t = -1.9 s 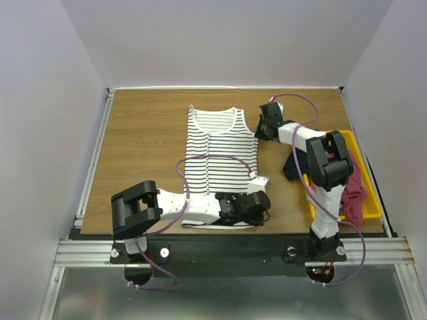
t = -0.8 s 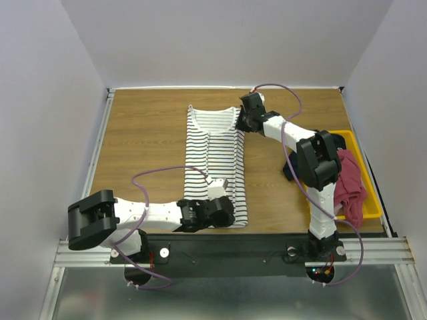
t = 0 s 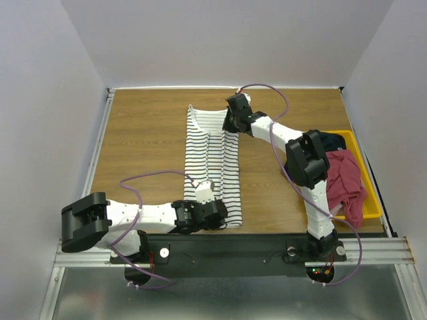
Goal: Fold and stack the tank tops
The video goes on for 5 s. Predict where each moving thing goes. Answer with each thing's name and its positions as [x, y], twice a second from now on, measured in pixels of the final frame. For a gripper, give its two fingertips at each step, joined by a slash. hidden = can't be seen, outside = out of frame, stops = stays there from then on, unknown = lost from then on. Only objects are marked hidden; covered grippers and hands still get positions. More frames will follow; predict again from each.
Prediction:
robot's left gripper: [221, 220]/[221, 220] [218, 219]/[218, 219] [215, 220]/[215, 219] [214, 220]/[214, 220] [209, 220]/[218, 218] [196, 203]/[204, 199] [178, 215]/[192, 205] [180, 220]/[194, 212] [186, 221]/[194, 216] [192, 220]/[197, 218] [197, 222]/[198, 221]
robot's right gripper: [225, 126]/[225, 126] [222, 125]/[222, 125] [218, 127]/[218, 127] [214, 126]/[214, 126] [210, 125]/[215, 127] [218, 128]/[228, 130] [231, 191]/[241, 191] [235, 209]/[245, 209] [232, 218]/[242, 219] [233, 220]/[238, 220] [240, 219]/[240, 219]

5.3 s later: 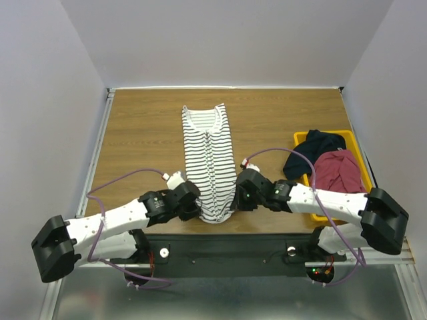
black and white striped tank top: [209, 164] [207, 150] [207, 142] [206, 136] [206, 132] stops
robot's left gripper: [201, 211]/[201, 211] [192, 183]/[192, 182] [192, 151]/[192, 151] [194, 135]/[194, 135] [187, 134]/[195, 126] [179, 127]/[188, 118] [176, 128]/[184, 122] [175, 131]/[183, 124] [176, 134]/[184, 127] [182, 131]/[182, 130] [182, 130]/[182, 129]
robot's right gripper: [231, 207]/[232, 207] [225, 180]/[225, 180] [223, 147]/[224, 147] [222, 130]/[222, 130] [216, 125]/[222, 127] [215, 117]/[228, 120] [217, 120]/[227, 121] [217, 117]/[226, 117] [217, 122]/[225, 122] [220, 121]/[222, 121] [221, 119]/[221, 119]

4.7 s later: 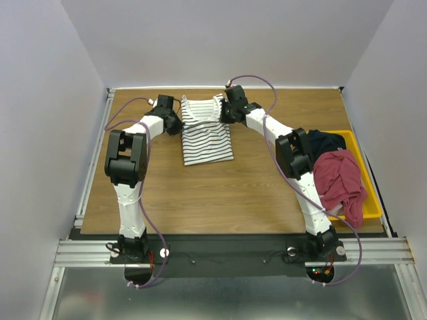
robot's left gripper: [182, 130]/[182, 130] [182, 130]/[183, 129] [181, 129]/[184, 127] [183, 128]/[183, 128] [188, 118]/[189, 118] [191, 124]/[191, 124] [183, 127]/[196, 121] [188, 115]/[188, 115] [197, 151]/[197, 151] stops
robot's right gripper: [220, 119]/[221, 119] [221, 119]/[221, 119] [221, 119]/[221, 119] [221, 118]/[221, 118] [222, 115]/[222, 115] [227, 122]/[227, 122] [228, 119]/[233, 119] [220, 115]/[225, 116] [201, 125]/[205, 125] [213, 125]/[217, 126] [223, 123]/[227, 124]

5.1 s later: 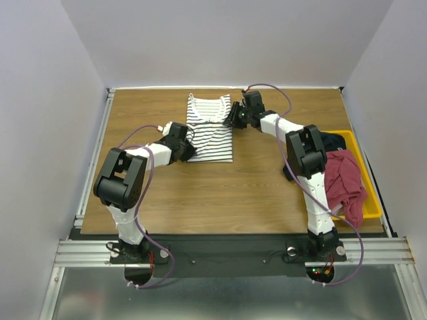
black and white striped tank top: [209, 130] [209, 130] [209, 130] [209, 130] [209, 131] [215, 145] [219, 159] [218, 157] [217, 151] [216, 142] [213, 141]
robot's left gripper: [196, 153]/[196, 153] [181, 142]/[190, 134] [180, 163]/[191, 154] [182, 161]/[190, 155] [188, 160]/[189, 160] [194, 172]/[194, 172] [198, 187]/[198, 187] [194, 165]/[194, 165] [195, 137]/[195, 137] [196, 125]/[196, 125] [193, 120]/[193, 120]
robot's right gripper: [224, 123]/[228, 124] [232, 119]/[239, 121] [227, 157]/[236, 160] [227, 156]/[234, 160] [230, 159]/[232, 160] [238, 171]/[238, 171] [240, 193]/[240, 193] [234, 179]/[234, 179] [240, 156]/[240, 156] [242, 144]/[242, 144] [239, 142]/[239, 142]

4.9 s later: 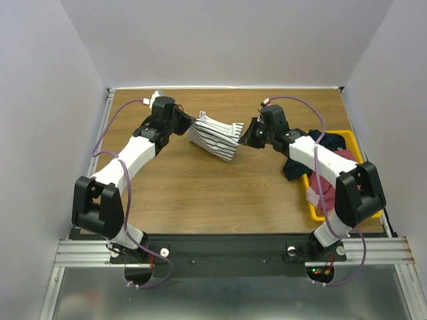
black and white striped tank top: [215, 137] [203, 154] [196, 159] [195, 151] [199, 141] [199, 140] [199, 140] [199, 140] [200, 140] [197, 140] [194, 140]
robot's left gripper: [194, 120]/[194, 120] [180, 139]/[180, 139] [172, 144]/[172, 144] [177, 125]/[177, 125] [185, 116]/[185, 116] [179, 114]/[185, 105] [190, 124]/[190, 124] [186, 146]/[187, 145] [187, 145]/[187, 145] [188, 147]/[188, 146] [185, 151]/[186, 150]
robot's right gripper: [240, 141]/[240, 141] [223, 169]/[223, 169] [212, 174]/[212, 174] [222, 145]/[222, 145] [226, 134]/[226, 134] [221, 125]/[233, 129] [213, 125]/[222, 127] [223, 129]/[231, 132] [217, 132]/[226, 133] [214, 158]/[223, 158] [215, 152]/[224, 153]

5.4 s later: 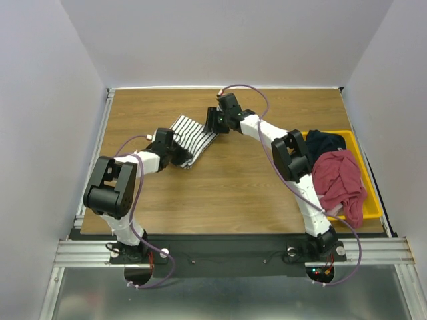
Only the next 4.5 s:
black and white striped tank top: [191, 141] [187, 144] [187, 145] [174, 138] [148, 127] [139, 123] [135, 122] [132, 121] [131, 117] [127, 112]
robot's left gripper: [191, 156]/[192, 154] [188, 135]/[195, 130] [190, 143]/[202, 141] [180, 139]/[192, 138] [147, 119]/[159, 118] [129, 113]/[140, 113] [129, 101]/[141, 99] [135, 112]/[135, 112] [147, 126]/[147, 126] [144, 110]/[145, 109]
robot's right gripper: [204, 130]/[214, 131] [203, 122]/[218, 122] [234, 100]/[251, 104] [240, 116]/[258, 120] [239, 110]/[257, 114] [233, 104]/[251, 107] [230, 104]/[247, 107] [235, 106]/[252, 109] [236, 111]/[253, 114] [237, 114]/[254, 117]

